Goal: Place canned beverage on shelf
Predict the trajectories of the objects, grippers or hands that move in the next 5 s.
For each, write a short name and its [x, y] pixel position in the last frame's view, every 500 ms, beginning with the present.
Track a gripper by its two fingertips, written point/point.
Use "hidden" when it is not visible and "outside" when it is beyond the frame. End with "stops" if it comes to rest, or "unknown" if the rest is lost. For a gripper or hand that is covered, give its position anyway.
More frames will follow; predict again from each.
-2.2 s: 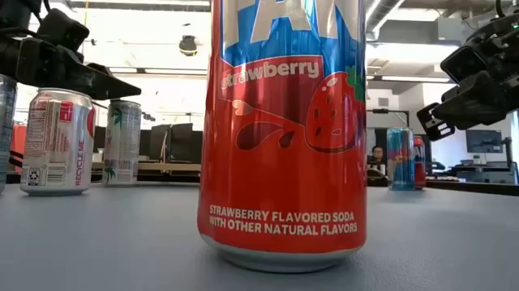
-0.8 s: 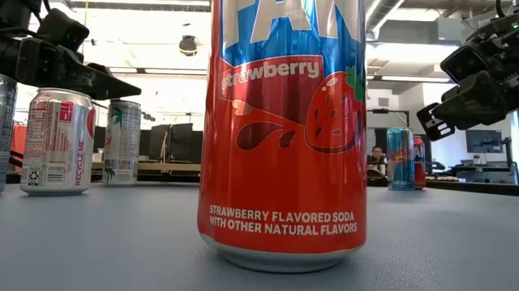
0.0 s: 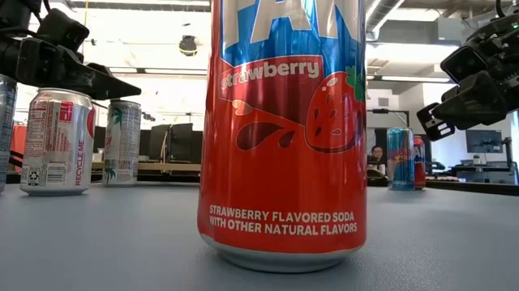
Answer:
robot's left gripper: [138, 89]/[120, 86] [138, 89]/[120, 86] [138, 89]/[120, 86] [138, 88]/[119, 86] [137, 93]/[121, 72] [140, 78]/[126, 54] [141, 69]/[134, 44] [135, 49]/[133, 26] [134, 54]/[143, 45] [134, 62]/[139, 55] [125, 93]/[132, 88]
robot's right gripper: [435, 117]/[435, 117] [435, 117]/[435, 117] [435, 117]/[435, 117] [435, 117]/[435, 117] [412, 72]/[412, 72] [391, 16]/[391, 16] [359, 13]/[358, 14] [334, 12]/[328, 22] [326, 8]/[319, 23] [330, 14]/[323, 32] [335, 25]/[328, 42]

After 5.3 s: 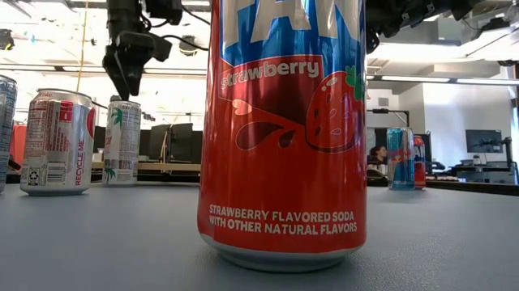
robot's left gripper: [129, 100]/[136, 95] [130, 115]/[136, 109] [126, 115]/[130, 109] [125, 114]/[129, 110] [117, 108]/[131, 105] [112, 111]/[132, 109] [113, 113]/[134, 111] [112, 113]/[134, 111] [114, 113]/[134, 111] [138, 94]/[145, 88] [138, 93]/[117, 83]
robot's right gripper: [335, 26]/[328, 43] [337, 31]/[330, 48] [338, 31]/[330, 48] [338, 31]/[330, 48] [338, 31]/[330, 48] [341, 26]/[330, 41] [348, 18]/[333, 33] stops

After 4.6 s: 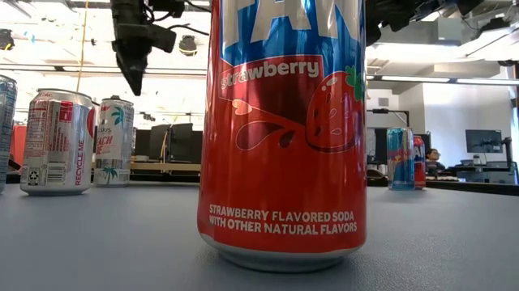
robot's left gripper: [139, 94]/[138, 88] [131, 93]/[109, 82] [134, 94]/[111, 86] [130, 116]/[104, 112] [126, 117]/[108, 116] [127, 99]/[122, 95] [111, 115]/[116, 113] [114, 114]/[117, 112] [119, 105]/[111, 100] [116, 115]/[107, 111] [118, 118]/[110, 115]

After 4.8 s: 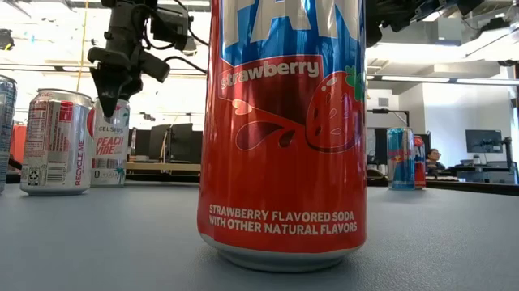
white Celsius Peach Vibe can: [109, 142] [109, 141] [143, 90] [144, 103] [144, 116] [145, 129] [150, 128] [155, 128] [151, 132] [144, 133] [149, 133]
robot's left gripper: [119, 118]/[110, 115] [117, 115]/[110, 113] [142, 70]/[139, 68] [147, 99]/[149, 98] [140, 106]/[145, 104] [145, 110]/[148, 109] [160, 109]/[158, 108] [159, 109]/[154, 108] [155, 114]/[149, 113] [149, 116]/[141, 112] [155, 116]/[148, 114]
robot's right gripper: [347, 18]/[333, 35] [347, 17]/[333, 34] [344, 16]/[331, 32] [340, 23]/[329, 37] [342, 28]/[330, 41] [344, 31]/[331, 43] [344, 32]/[331, 43] [345, 33]/[332, 45] [345, 34]/[333, 46] [343, 40]/[332, 50] [342, 42]/[332, 52]

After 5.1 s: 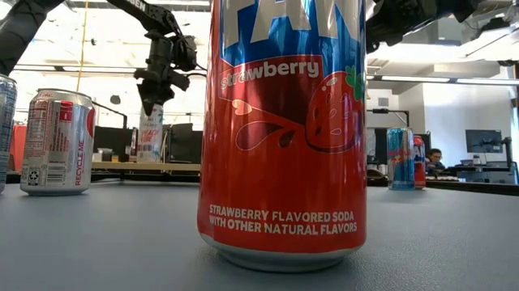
robot's left gripper: [154, 116]/[147, 114] [153, 107]/[145, 104] [149, 100]/[139, 101] [158, 98]/[149, 97] [158, 100]/[150, 99] [159, 100]/[150, 99] [158, 100]/[148, 99] [160, 105]/[150, 104] [158, 107]/[149, 105] [157, 107]/[150, 104] [152, 109]/[144, 106]

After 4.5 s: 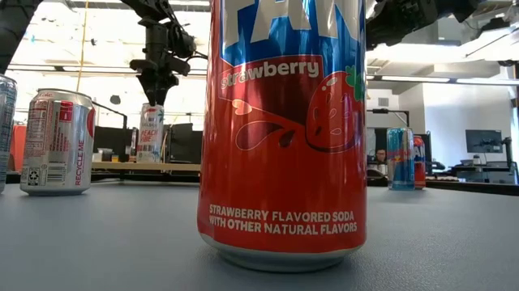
robot's left gripper: [157, 107]/[150, 104] [152, 109]/[144, 106] [154, 108]/[145, 105] [153, 104]/[144, 101] [149, 104]/[140, 102] [148, 104]/[139, 102] [152, 103]/[144, 102] [156, 97]/[148, 96] [191, 53]/[187, 49] outside [156, 13]/[148, 6]
robot's right gripper: [343, 44]/[331, 52] [342, 43]/[331, 51] [341, 42]/[330, 50] [341, 42]/[330, 50] [341, 42]/[330, 50] [341, 42]/[330, 50] [341, 42]/[330, 50] [339, 46]/[329, 53] [329, 32]/[326, 42] [326, 51]/[323, 63] [341, 34]/[331, 50]

